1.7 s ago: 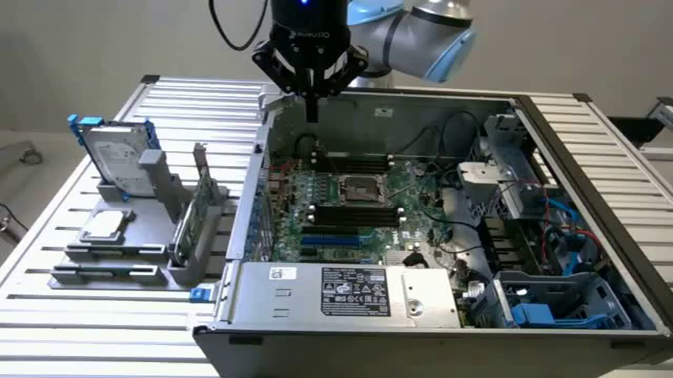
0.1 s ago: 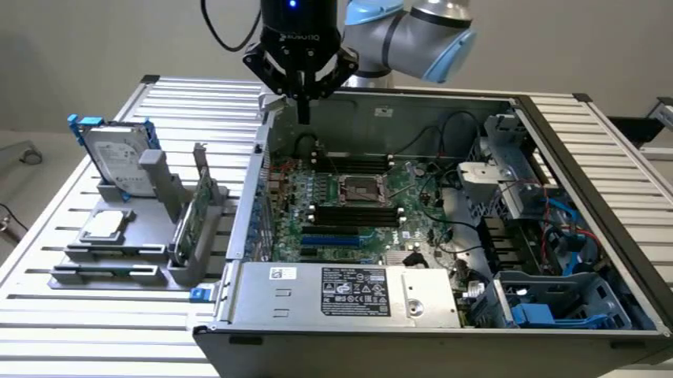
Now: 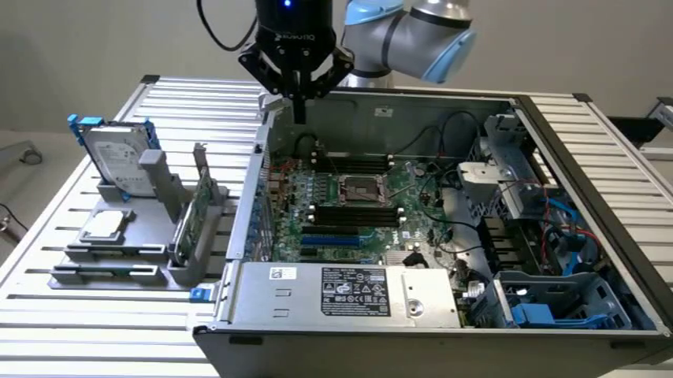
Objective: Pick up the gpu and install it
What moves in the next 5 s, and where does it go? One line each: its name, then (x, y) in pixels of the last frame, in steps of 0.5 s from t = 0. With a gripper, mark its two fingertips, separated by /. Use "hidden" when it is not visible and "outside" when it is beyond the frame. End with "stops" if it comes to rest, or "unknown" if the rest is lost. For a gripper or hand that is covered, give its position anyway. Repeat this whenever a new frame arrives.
gripper: (301, 119)/(301, 119) (282, 119)/(281, 119) (262, 119)/(262, 119) (244, 120)/(244, 120) (226, 122)/(226, 122) (208, 124)/(208, 124) (191, 126)/(190, 126) (178, 128)/(178, 128) stops

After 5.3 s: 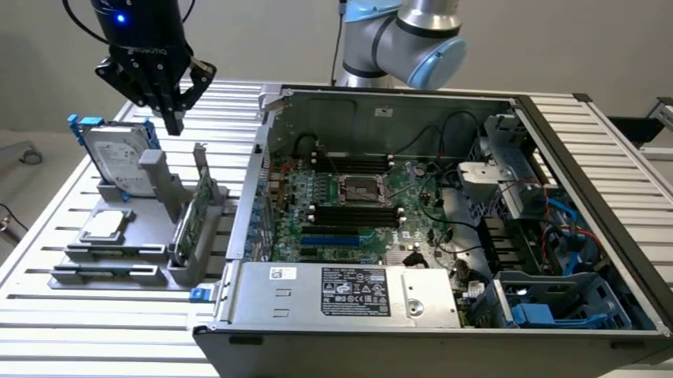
gripper: (176, 131)/(175, 130) (176, 131)/(175, 130) (180, 131)/(172, 130) (186, 132)/(165, 130) (182, 142)/(161, 140) (178, 155)/(157, 154) (175, 169)/(152, 168) (179, 178)/(151, 176) (185, 183)/(157, 181) (187, 187)/(160, 186) (189, 192)/(162, 191)

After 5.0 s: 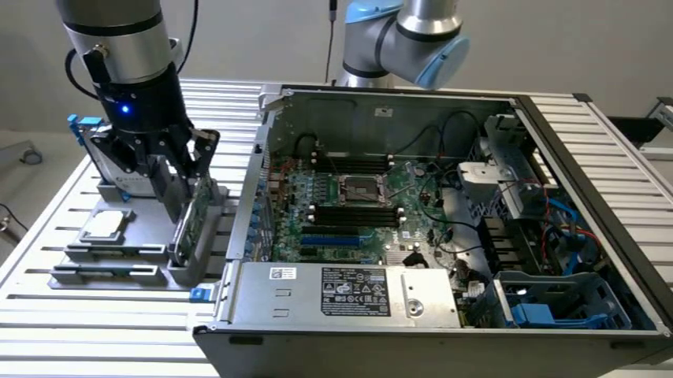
gripper: (189, 192)/(162, 191) (191, 194)/(165, 193) (195, 194)/(169, 194) (194, 196)/(169, 195) (195, 201)/(171, 200) (197, 205)/(173, 205) (199, 210)/(175, 209) stops

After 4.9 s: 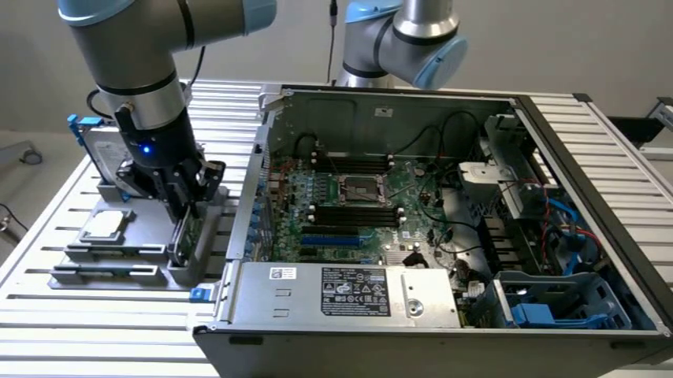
green graphics card: (192, 215) (192, 215) (191, 215) (191, 215) (193, 215) (195, 215) (195, 212) (195, 208) (193, 202) (191, 196) (189, 189)
gripper: (199, 212)/(177, 212) (197, 212)/(179, 212) (193, 213)/(182, 212) (194, 213)/(182, 212) (198, 212)/(186, 212) (198, 212)/(187, 212) (197, 208)/(186, 208) (197, 203)/(185, 203) (196, 197)/(184, 197) (195, 190)/(183, 190) (193, 183)/(181, 183)

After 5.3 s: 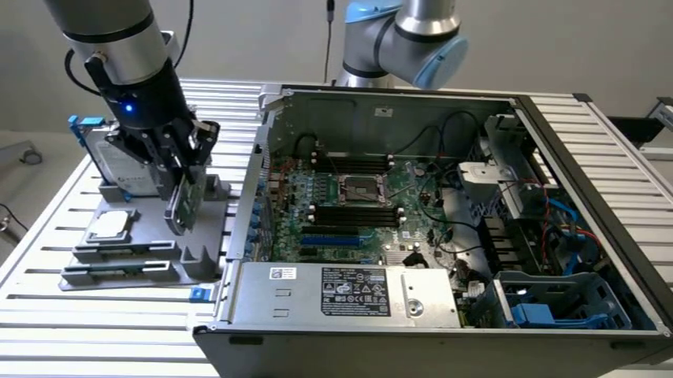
green graphics card: (187, 185) (184, 176) (184, 165) (188, 153) (192, 141) (196, 129) (210, 120) (228, 115) (246, 115) (265, 119) (285, 125)
gripper: (192, 179)/(180, 179) (188, 169)/(176, 169) (185, 158)/(172, 158) (184, 145)/(171, 145) (188, 131)/(175, 131) (198, 117)/(184, 116) (214, 103)/(199, 103) (232, 100)/(217, 100) (251, 101)/(237, 101) (271, 103)/(256, 102) (290, 108)/(276, 108)

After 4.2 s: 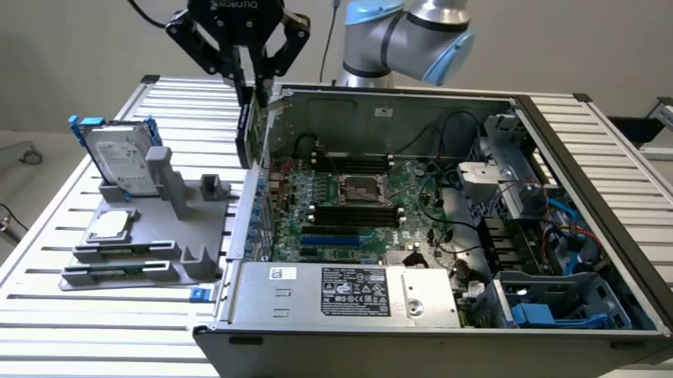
green graphics card: (253, 116) (273, 122) (293, 128) (313, 134) (333, 140) (353, 147) (364, 151) (370, 153) stops
gripper: (259, 102)/(244, 101) (278, 104)/(264, 104) (298, 111)/(284, 111) (318, 119)/(304, 119) (337, 126)/(323, 126) (355, 133)/(341, 132) (371, 138)/(358, 137) stops

